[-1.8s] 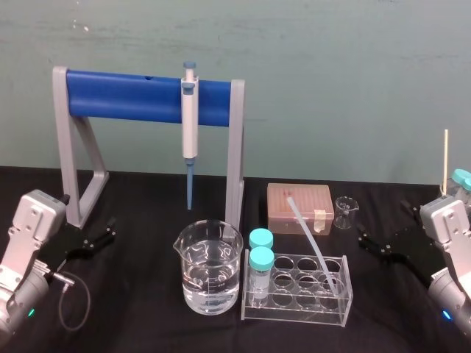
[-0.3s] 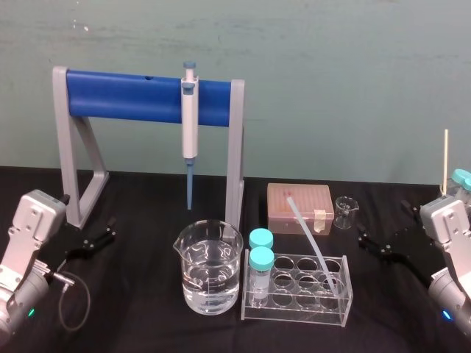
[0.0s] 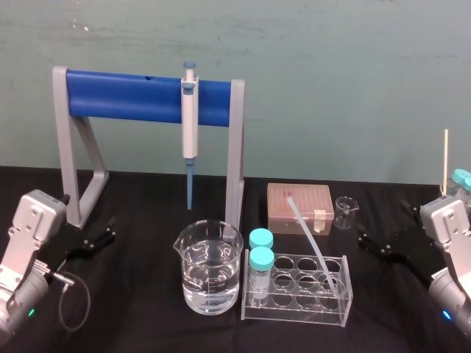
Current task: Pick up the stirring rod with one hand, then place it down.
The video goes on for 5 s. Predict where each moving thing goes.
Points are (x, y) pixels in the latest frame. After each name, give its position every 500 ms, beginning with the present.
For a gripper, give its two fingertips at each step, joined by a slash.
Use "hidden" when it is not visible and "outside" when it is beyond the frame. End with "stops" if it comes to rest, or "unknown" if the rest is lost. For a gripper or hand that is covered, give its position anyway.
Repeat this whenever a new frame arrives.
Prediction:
translucent white stirring rod: (313, 246) (313, 246) (313, 246) (313, 246) (313, 246) (313, 246) (313, 246) (314, 246) (315, 245) (317, 243) (319, 237)
robot's right gripper: (359, 223)/(400, 203) (359, 222)/(399, 202) (331, 206)/(372, 177) (293, 214)/(331, 178) (281, 219)/(313, 188) (278, 222)/(307, 194) (279, 224)/(307, 196) (280, 221)/(304, 198) (288, 214)/(298, 204) (294, 212)/(297, 209) (297, 206)/(299, 203)

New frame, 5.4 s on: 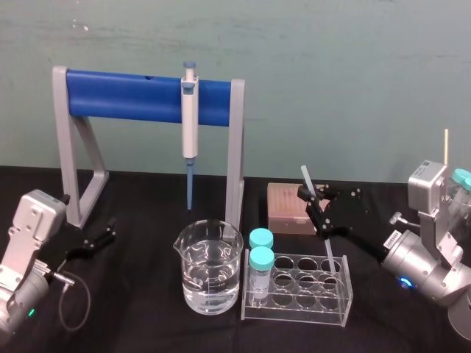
translucent white stirring rod: (321, 220) (330, 188) (354, 185) (365, 194) stops
robot's right gripper: (299, 185)/(302, 183) (308, 147)/(312, 144) (348, 149)/(351, 146) (353, 159)/(357, 157) stops

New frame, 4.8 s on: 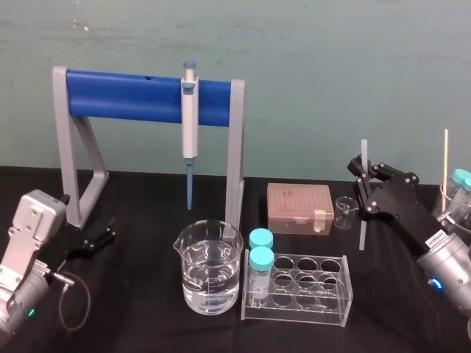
translucent white stirring rod: (364, 195) (364, 195) (364, 195) (364, 195) (357, 195) (340, 204) (325, 216) (322, 227) (320, 238) (319, 245) (320, 247)
robot's right gripper: (352, 159)/(356, 157) (352, 159)/(356, 157) (353, 159)/(356, 157) (352, 159)/(356, 157) (347, 158)/(350, 155) (326, 169)/(329, 166) (310, 181)/(313, 178) (306, 192)/(309, 190) (303, 204)/(305, 201) (299, 214)/(301, 212) (299, 214)/(302, 212)

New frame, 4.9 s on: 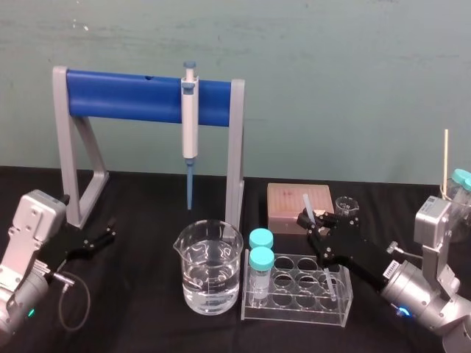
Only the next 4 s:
robot's right gripper: (299, 214)/(302, 212) (295, 216)/(303, 207) (286, 221)/(308, 200) (279, 218)/(309, 188) (309, 168)/(350, 139) (352, 190)/(394, 170) (357, 225)/(395, 211) stops

